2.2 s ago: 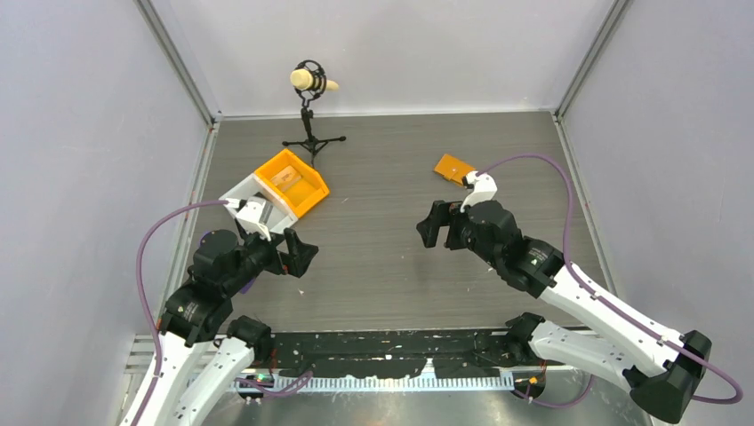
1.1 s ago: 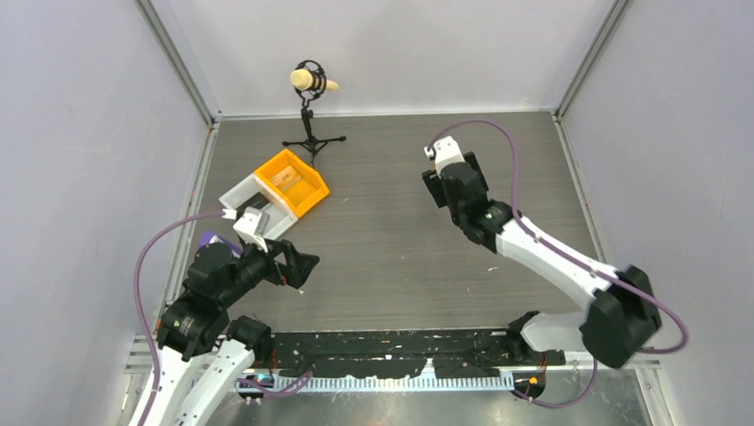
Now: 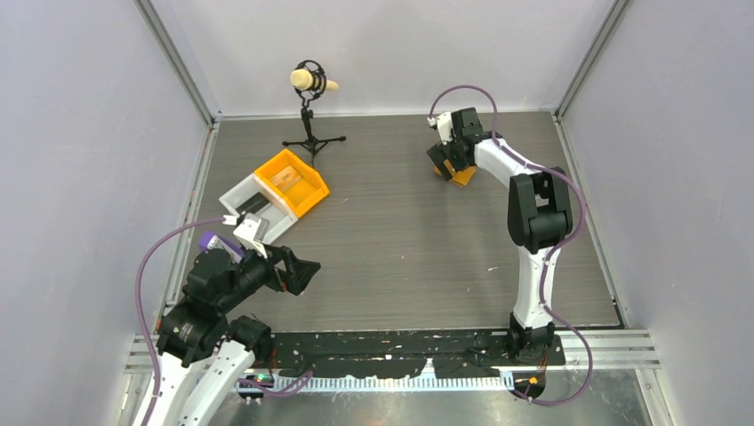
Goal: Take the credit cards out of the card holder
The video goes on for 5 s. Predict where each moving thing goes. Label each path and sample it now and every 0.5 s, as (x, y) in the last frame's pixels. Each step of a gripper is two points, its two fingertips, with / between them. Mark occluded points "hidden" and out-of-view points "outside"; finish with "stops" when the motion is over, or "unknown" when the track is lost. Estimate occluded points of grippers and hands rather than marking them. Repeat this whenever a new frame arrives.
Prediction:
orange card holder: (455, 169) (455, 170) (456, 171) (459, 180) (455, 198) (438, 223) (419, 241) (415, 247) (415, 247) (415, 247) (412, 253)
robot's right gripper: (445, 175)/(469, 157) (442, 176)/(465, 162) (442, 174)/(460, 166) (447, 179)/(459, 175) (449, 192)/(459, 190) (432, 223)/(439, 221) (411, 252)/(415, 250) (405, 266)/(410, 263) (415, 244)/(431, 237) (422, 236)/(443, 229) (413, 255)/(434, 244)

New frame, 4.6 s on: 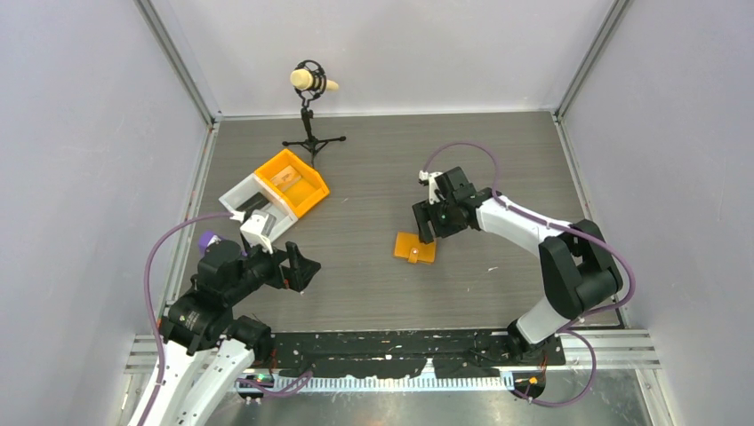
orange card holder: (415, 247) (411, 255) hidden (403, 261) hidden hidden (403, 259) (400, 255) (395, 250) (377, 262) (368, 268)
robot's left gripper: (290, 254)/(320, 263) (290, 254)/(320, 263) (291, 254)/(321, 263) (292, 255)/(322, 263) (296, 258)/(324, 262) (299, 261)/(327, 262) (300, 261)/(328, 263) (300, 261)/(327, 263) (300, 261)/(327, 263) (309, 265)/(334, 266) (333, 265)/(358, 267)
robot's right gripper: (421, 240)/(442, 232) (411, 262)/(431, 250) (392, 283)/(408, 271) (393, 275)/(399, 272) (384, 277)/(385, 277) (381, 278)/(389, 272) (401, 269)/(419, 254) (401, 278)/(418, 261) (404, 268)/(405, 267) (389, 273)/(390, 273) (379, 274)/(380, 273)

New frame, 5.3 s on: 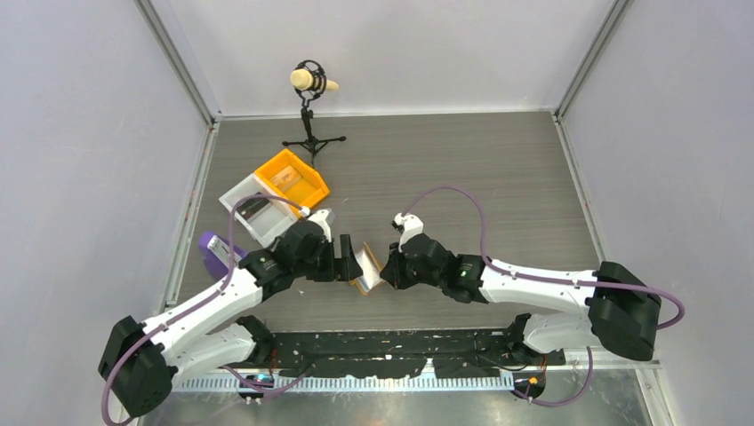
orange card holder: (368, 268) (371, 268) (373, 267) (382, 263) (385, 262) (382, 264) stops
robot's left gripper: (336, 271)/(361, 271) (343, 274)/(369, 272) (347, 272)/(366, 270) (357, 271)/(358, 271) (365, 271)/(366, 271) (365, 275)/(366, 276) (361, 280)/(362, 280) (356, 284)/(357, 284) (355, 286)/(356, 286) (354, 286)/(355, 287) (339, 284)/(340, 284)
robot's right gripper: (382, 274)/(383, 274) (387, 276)/(388, 276) (392, 274)/(393, 274) (408, 266)/(412, 265) (409, 261)/(424, 255) (387, 271)/(404, 261) (378, 280)/(393, 271) (387, 273)/(398, 268) (385, 268)/(398, 261) (394, 256)/(407, 250) (402, 260)/(413, 256)

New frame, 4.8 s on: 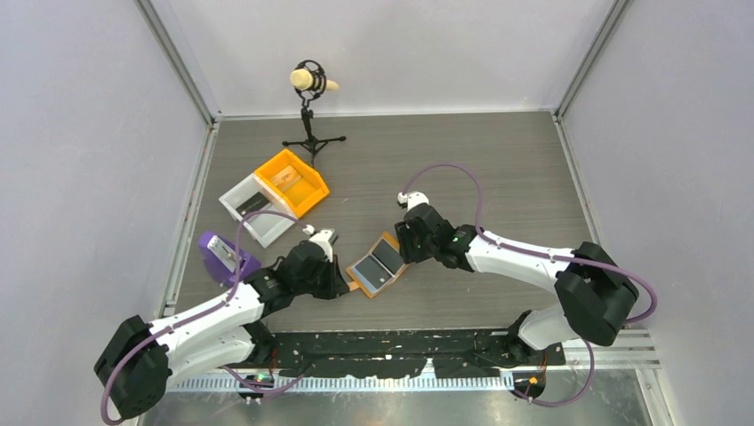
orange card holder: (378, 265) (374, 268) (367, 270) (364, 274) (364, 275) (366, 273) stops
robot's left gripper: (346, 288)/(347, 288) (338, 275)/(341, 275) (348, 265)/(358, 266) (334, 263)/(350, 263) (329, 276)/(348, 276) (341, 278)/(345, 278) (352, 276)/(353, 276) (352, 277)/(352, 277) (349, 279)/(350, 280) (348, 281)/(349, 281) (345, 285)/(346, 285)
robot's right gripper: (401, 253)/(413, 249) (401, 266)/(412, 262) (395, 257)/(405, 254) (373, 267)/(389, 258) (353, 273)/(363, 267) (368, 270)/(381, 265) (365, 276)/(385, 266) (368, 280)/(387, 270) (369, 279)/(386, 270) (377, 272)/(395, 263) (391, 270)/(406, 263)

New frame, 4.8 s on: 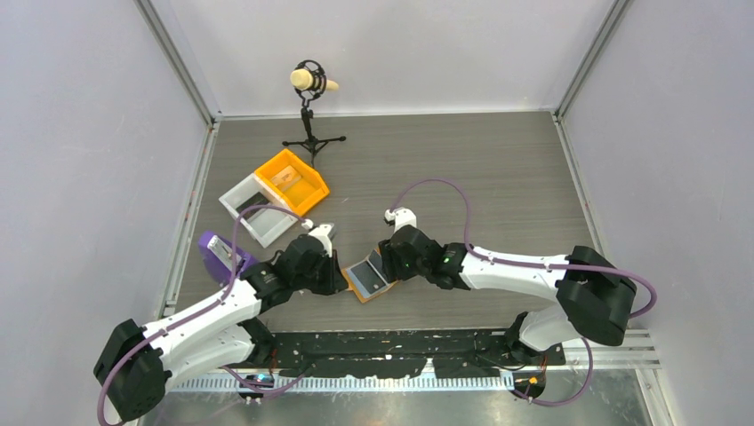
robot's left gripper: (346, 284)/(346, 284) (339, 287)/(340, 288) (338, 277)/(346, 277) (351, 270)/(361, 270) (360, 270)/(370, 270) (358, 268)/(368, 268) (358, 270)/(368, 269) (363, 266)/(372, 265) (363, 267)/(373, 266) stops
robot's right gripper: (385, 268)/(402, 261) (402, 270)/(413, 266) (393, 269)/(403, 265) (391, 270)/(401, 267) (392, 265)/(399, 262) (374, 268)/(379, 266) (377, 267)/(381, 266) (381, 270)/(385, 269) stops

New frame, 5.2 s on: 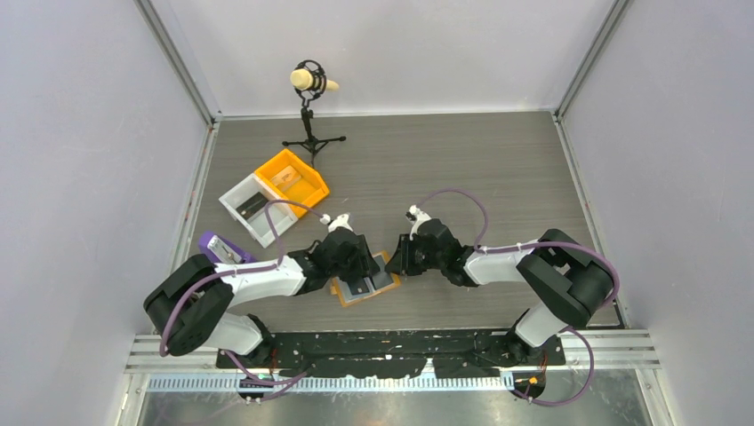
orange card holder: (366, 279) (366, 283) (368, 287) (370, 289) (369, 285) (370, 280) (374, 282) (378, 284) stops
robot's left gripper: (366, 270)/(378, 268) (362, 275)/(377, 271) (364, 279)/(379, 273) (369, 282)/(377, 279) (369, 278)/(369, 278) (367, 272)/(368, 272) (370, 275)/(370, 275) (372, 277)/(373, 277) (375, 278)/(377, 278) (380, 279)/(382, 279) (372, 272)/(373, 272)

